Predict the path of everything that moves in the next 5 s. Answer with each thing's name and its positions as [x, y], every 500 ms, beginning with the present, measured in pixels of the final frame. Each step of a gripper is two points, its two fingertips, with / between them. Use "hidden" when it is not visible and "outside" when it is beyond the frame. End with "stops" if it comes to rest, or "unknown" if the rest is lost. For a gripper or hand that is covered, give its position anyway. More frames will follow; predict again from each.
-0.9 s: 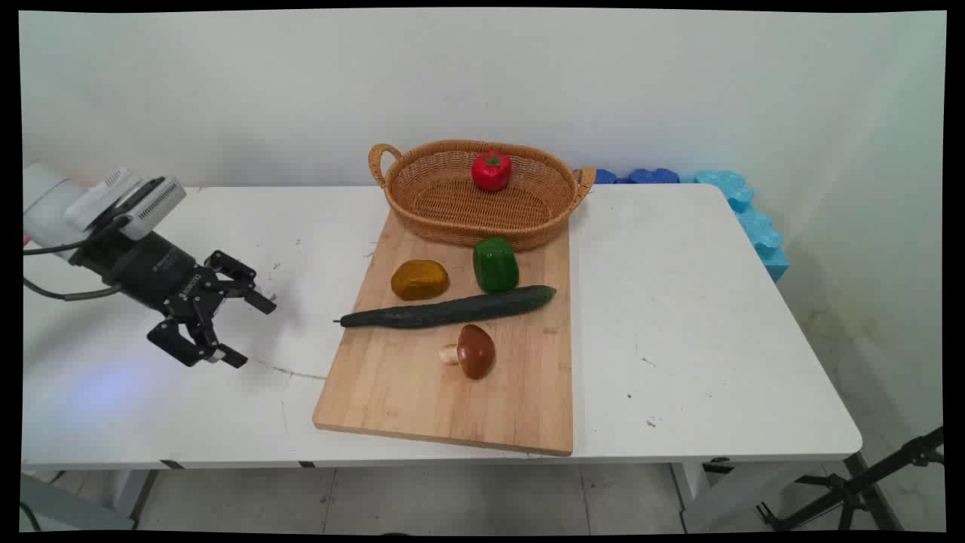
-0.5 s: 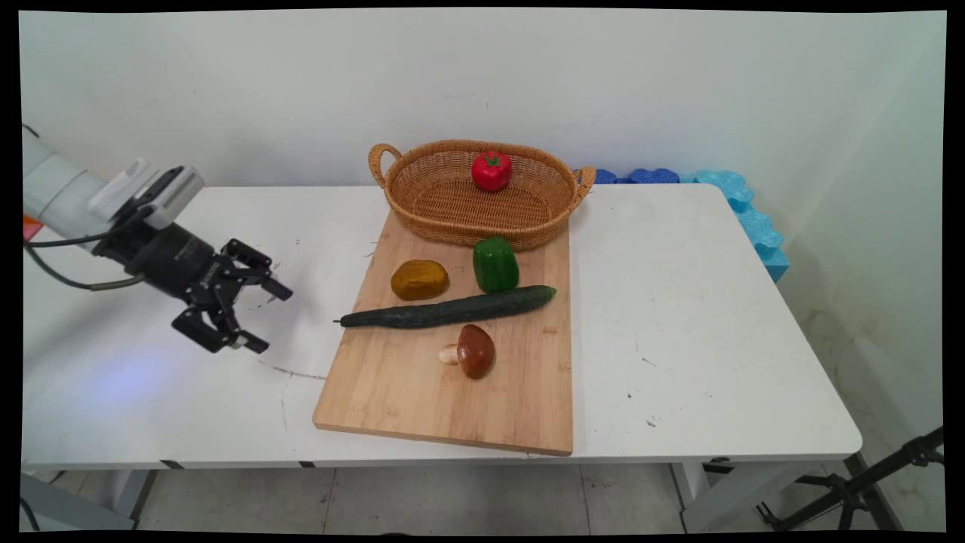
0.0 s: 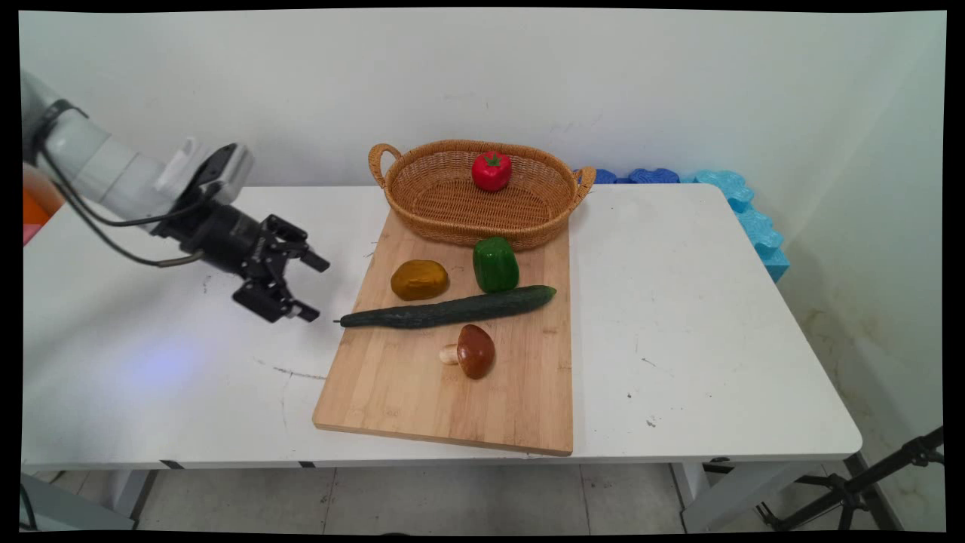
yellow-brown potato: [421, 279] [421, 279] [421, 279] [421, 279] [421, 279] [421, 278] [426, 266] [442, 238] [468, 201] [491, 189] [510, 195]
black robot gripper: [315, 317]/[327, 267] [358, 301]/[361, 252] [389, 294]/[386, 248] [414, 293]/[406, 249] [420, 294]/[412, 252] [425, 289]/[417, 260] [429, 276]/[422, 249] [445, 250]/[436, 224] [472, 212]/[462, 189] [496, 199]/[486, 178] [517, 205]/[506, 184]

